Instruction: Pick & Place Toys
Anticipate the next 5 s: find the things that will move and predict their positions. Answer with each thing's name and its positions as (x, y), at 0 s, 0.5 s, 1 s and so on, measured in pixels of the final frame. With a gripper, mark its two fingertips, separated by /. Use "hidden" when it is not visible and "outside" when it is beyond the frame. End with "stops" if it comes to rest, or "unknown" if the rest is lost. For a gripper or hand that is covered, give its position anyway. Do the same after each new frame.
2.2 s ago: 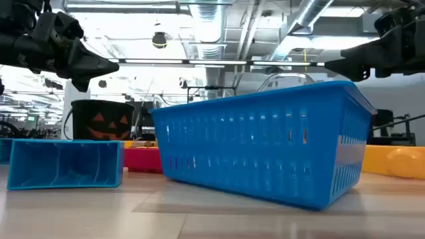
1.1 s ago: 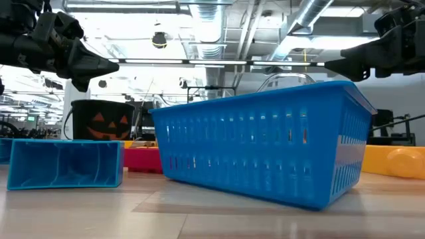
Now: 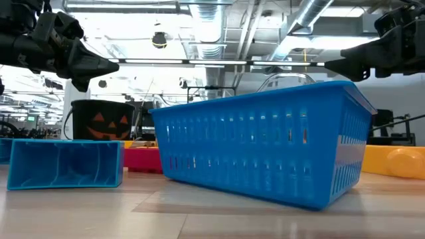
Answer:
robot's left gripper: (120, 69)/(120, 68) (120, 68)/(120, 68) (122, 50)/(122, 50) (122, 38)/(122, 38) (118, 29)/(118, 29) (127, 44)/(127, 44) (132, 41)/(132, 41) (123, 13)/(123, 12) outside outside outside
robot's right gripper: (338, 56)/(323, 67) (338, 58)/(323, 62) outside/(329, 32) outside/(329, 30) (337, 8)/(334, 25) (334, 30)/(343, 50) (330, 45)/(338, 68) (330, 46)/(339, 69) (328, 45)/(337, 68) (328, 38)/(334, 62) (332, 21)/(330, 49)

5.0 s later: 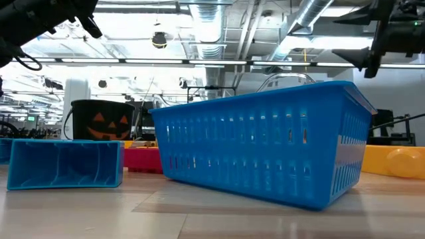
robot's right gripper: (332, 21)/(330, 49) (331, 23)/(330, 52) (331, 22)/(329, 47) (316, 28)/(317, 47) (311, 93)/(314, 86) (318, 108)/(317, 90) (320, 126)/(319, 105) (320, 124)/(321, 104) (321, 122)/(321, 106) (321, 117)/(321, 113) (306, 86)/(307, 82)

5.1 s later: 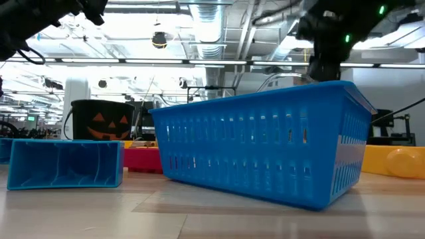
blue plastic basket: (264, 145) (264, 145) (264, 145) (264, 145) (264, 145) (264, 145) (264, 145) (279, 145) (290, 145) stops
red and white card box: (307, 114) (316, 39) (324, 5) (315, 5) (323, 31) (328, 41) (330, 47) (320, 89) (304, 138) (292, 166) (292, 166)
robot's right gripper: (305, 75)/(306, 72) (310, 22)/(309, 24) outside outside outside (348, 3)/(329, 6) outside/(340, 2) (358, 2)/(324, 9) (333, 8)/(307, 9) (357, 14)/(337, 23) (401, 45)/(399, 61)

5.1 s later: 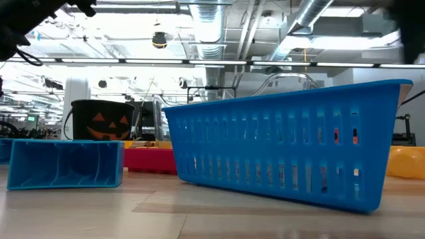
robot's right gripper: (412, 41)/(416, 61) outside outside outside outside outside outside outside outside outside outside

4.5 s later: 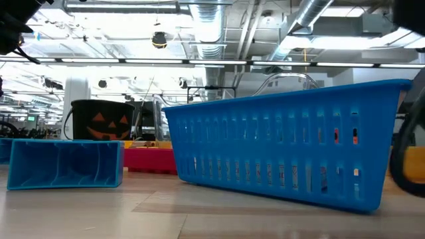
red and white card box: (292, 166) (292, 166) (292, 166) (292, 166) (292, 166) (292, 166) (279, 169) stops
pink and purple card box: hidden hidden (375, 40) (315, 41) (300, 48) (308, 76) (291, 126) (289, 141) stops
robot's right gripper: outside outside outside/(422, 76) (340, 34)/(342, 79) (327, 44)/(337, 85) (328, 44)/(337, 84) (323, 40)/(327, 85) (305, 18)/(317, 67) outside/(363, 15) (360, 1)/(386, 21) (383, 70)/(407, 73)

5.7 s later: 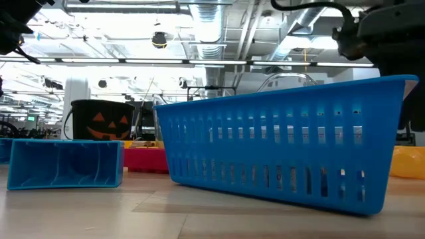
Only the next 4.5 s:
yellow toy block: (398, 162) (398, 162) (400, 162) (403, 156) (394, 123) (376, 74) (343, 42) (290, 36) (261, 45) (265, 63)
robot's right gripper: (392, 127)/(415, 130) (386, 153)/(409, 154) (392, 158)/(409, 158) (394, 154)/(406, 155) (399, 140)/(402, 142) (384, 108)/(385, 108) (329, 7)/(330, 9) outside (246, 50)/(246, 50) (267, 68)/(267, 69)

